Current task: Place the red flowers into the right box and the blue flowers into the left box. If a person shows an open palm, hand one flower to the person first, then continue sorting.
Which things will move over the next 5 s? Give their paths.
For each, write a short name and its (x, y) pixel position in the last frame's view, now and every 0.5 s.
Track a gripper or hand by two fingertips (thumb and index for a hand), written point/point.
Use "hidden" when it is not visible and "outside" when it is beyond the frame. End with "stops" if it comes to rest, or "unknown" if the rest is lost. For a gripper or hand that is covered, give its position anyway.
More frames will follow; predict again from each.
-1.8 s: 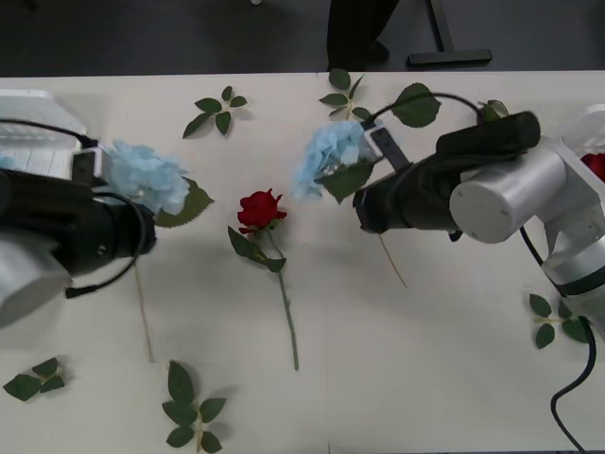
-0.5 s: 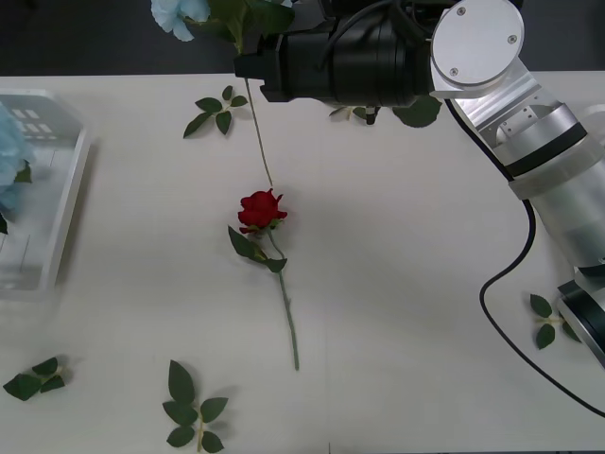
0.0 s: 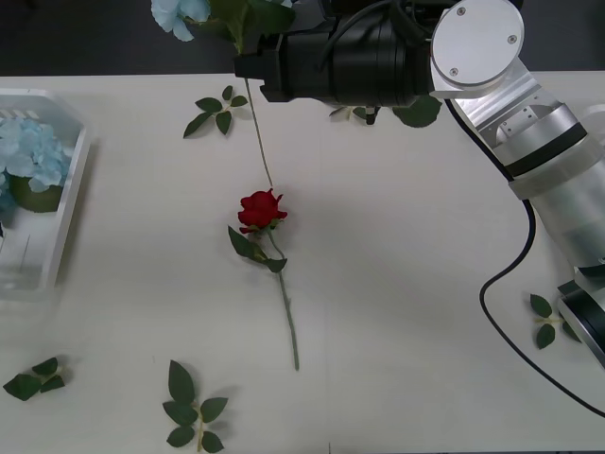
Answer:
blue hydrangea flower: (232, 45) (231, 45) (230, 47) (229, 47) (229, 47) (230, 45) (232, 43) (213, 59) (152, 153) (100, 199) (82, 204)
left gripper: outside (36, 177)/(33, 184) (163, 207)/(162, 216) (266, 187)/(264, 195) (267, 143)/(265, 151) (255, 134)/(256, 141) (250, 134)/(251, 141) (227, 137)/(228, 143) (113, 148)/(114, 154) (39, 166)/(39, 174) (29, 180)/(27, 188)
right gripper: (235, 63)/(236, 71) (234, 63)/(235, 71) (233, 65)/(234, 72) (232, 65)/(233, 73) (232, 65)/(233, 73) (232, 65)/(233, 72) (229, 63)/(232, 71) (225, 71)/(239, 74) (265, 103)/(287, 82) (366, 148)/(374, 103) (449, 175)/(439, 118)

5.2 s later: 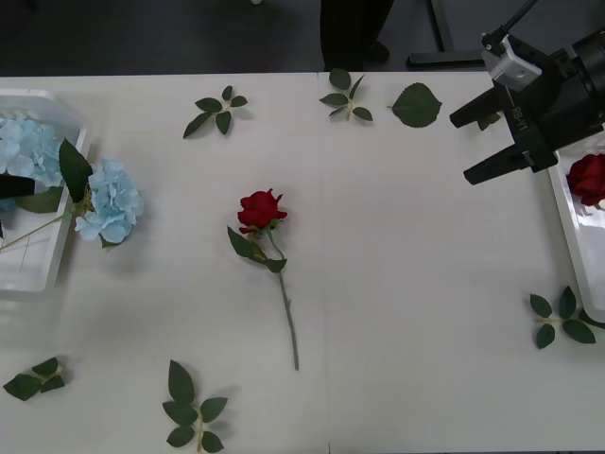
blue hydrangea flower: (81, 203) (81, 203) (81, 203) (81, 203) (81, 204) (82, 206) (55, 181) (10, 147) (13, 158) (15, 170) (15, 170)
left gripper: (35, 183)/(33, 191) (36, 194)/(20, 202) (48, 201)/(43, 221) (60, 202)/(66, 228) (63, 209)/(67, 226) (63, 216)/(64, 222) (64, 215)/(66, 220) outside outside outside outside

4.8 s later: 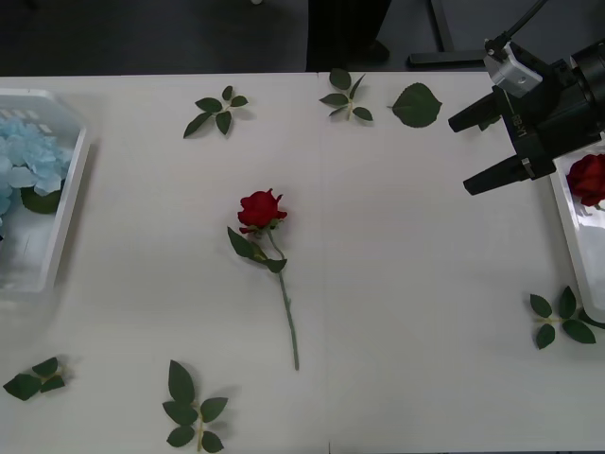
red rose: (268, 260) (268, 260) (268, 260) (268, 260) (268, 260) (268, 260) (268, 260) (268, 260) (268, 260) (269, 257) (277, 244)
left gripper: outside (37, 198)/(35, 205) (104, 233)/(101, 240) (105, 233)/(102, 240) (185, 241)/(183, 251) (257, 260)/(271, 270) (268, 275)/(303, 280) (268, 282)/(304, 281) (268, 281)/(297, 279) (279, 276)/(287, 275) (281, 265)/(287, 265)
human hand: outside (250, 59)/(278, 99) (256, 83)/(299, 132) (248, 89)/(290, 140) (247, 91)/(288, 141) (249, 89)/(288, 136) (242, 84)/(281, 131) (240, 83)/(280, 127) (239, 85)/(278, 126) stops

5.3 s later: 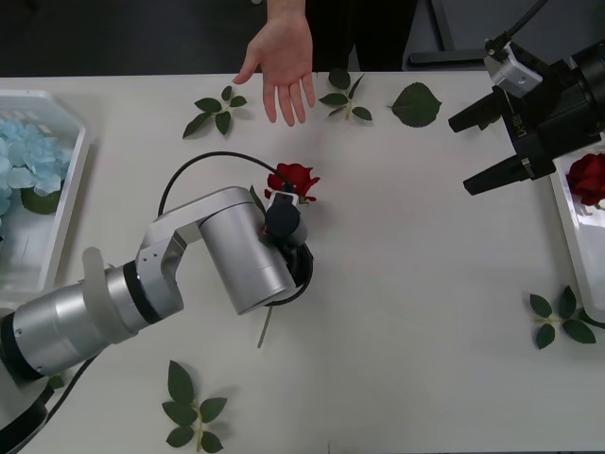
red rose: (282, 236) (295, 161) (311, 97) (319, 80) (318, 80) (315, 78) (315, 76) (323, 66) (347, 41) (383, 8) hidden
left gripper: (282, 258)/(287, 259) (314, 195)/(320, 197) (353, 133)/(358, 137) (374, 106)/(379, 111) (376, 102)/(381, 106) (372, 97)/(379, 102) (369, 92)/(379, 94) (365, 86)/(390, 74) (363, 83)/(393, 67) stops
right gripper: (466, 187)/(450, 125) (466, 195)/(451, 133) (472, 206)/(455, 146) (465, 206)/(448, 154) (439, 194)/(428, 158) (419, 183)/(417, 166) (417, 178)/(415, 170) (421, 167)/(419, 159) (408, 109)/(407, 102) (385, 20)/(385, 13) (357, 2)/(358, 0)
human hand: (234, 82)/(272, 121) (239, 79)/(279, 118) (246, 81)/(286, 118) (256, 71)/(298, 98) (265, 51)/(311, 69) (266, 47)/(309, 66) (280, 40)/(312, 63) (359, 27)/(372, 69) (381, 17)/(382, 45) (366, 8)/(359, 2) outside

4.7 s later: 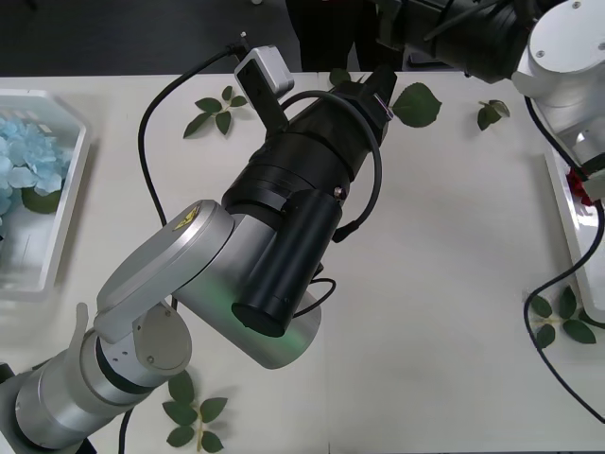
left gripper: (360, 83)/(390, 68) (360, 83)/(390, 68) (360, 83)/(390, 68) (360, 83)/(390, 68) (360, 83)/(390, 68) (358, 97)/(380, 89) (353, 120)/(363, 124) (278, 166)/(281, 175) (178, 179)/(206, 235) (139, 188)/(157, 232) (126, 188)/(139, 224)
right gripper: (364, 2)/(365, 0) (353, 2)/(354, 0) (342, 2)/(347, 0) (333, 4)/(345, 0) (357, 39)/(380, 9) (420, 87)/(439, 46) (501, 137)/(509, 102) (533, 161)/(535, 126) (541, 182)/(533, 143) (543, 192)/(532, 151) (543, 196)/(531, 150)

